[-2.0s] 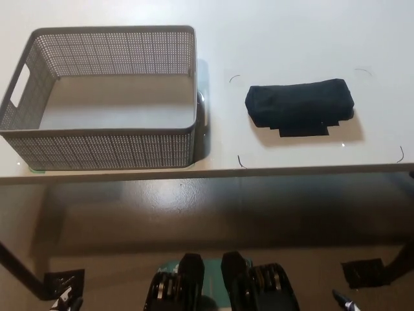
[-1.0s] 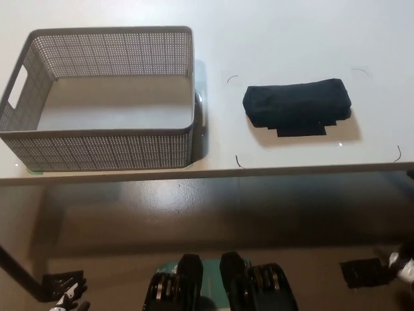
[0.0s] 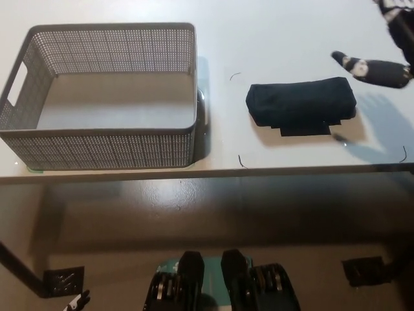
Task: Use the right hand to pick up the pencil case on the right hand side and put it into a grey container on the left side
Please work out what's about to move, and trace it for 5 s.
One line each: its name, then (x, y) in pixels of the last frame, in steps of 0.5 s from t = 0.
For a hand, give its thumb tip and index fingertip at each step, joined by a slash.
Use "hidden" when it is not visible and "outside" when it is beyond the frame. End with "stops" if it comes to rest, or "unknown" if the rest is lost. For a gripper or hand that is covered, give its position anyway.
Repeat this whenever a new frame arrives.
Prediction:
black pencil case: (300, 103) (300, 103) (300, 103) (300, 103) (300, 103) (300, 103) (298, 104) (299, 102) (302, 97) (303, 86) (295, 26)
left robot hand: (88, 310)/(89, 292) (89, 310)/(90, 291) (91, 310)/(91, 288) (93, 310)/(92, 285) (95, 309)/(92, 282) (98, 306)/(94, 279) (100, 305)/(98, 276) (102, 300)/(100, 270) (104, 297)/(102, 267) (105, 296)/(103, 266) (104, 300)/(103, 270)
right robot hand: (333, 54)/(366, 0) (297, 55)/(314, 0) (271, 65)/(280, 12) (265, 82)/(273, 40) (282, 90)/(289, 51) (285, 108)/(296, 70) (274, 123)/(288, 88) (277, 123)/(288, 91) (290, 111)/(291, 85) (292, 97)/(295, 75) (279, 39)/(281, 22)

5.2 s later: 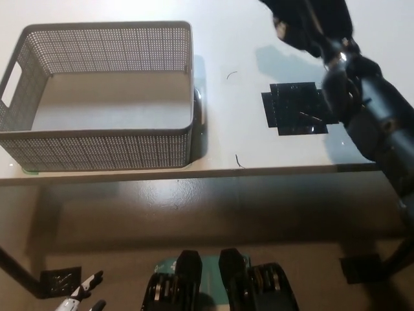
black pencil case: (292, 2) hidden hidden (95, 53) (97, 100) stops
left robot hand: (104, 301)/(102, 272) (106, 306)/(104, 277) (111, 306)/(109, 277) (116, 304)/(115, 274) (117, 301)/(116, 271) (117, 303)/(116, 274) (117, 306)/(115, 278) (117, 306)/(115, 279) (115, 306)/(113, 279) (96, 296)/(94, 275) (76, 272)/(71, 262)
right robot hand: (274, 16)/(275, 0) (171, 0)/(171, 0) (95, 12)/(92, 0) (94, 50)/(92, 0) (108, 62)/(112, 0) (142, 28)/(160, 0) (209, 30)/(235, 19) (282, 106)/(305, 67) (337, 211)/(353, 177) (345, 274)/(357, 248) (343, 277)/(355, 251)

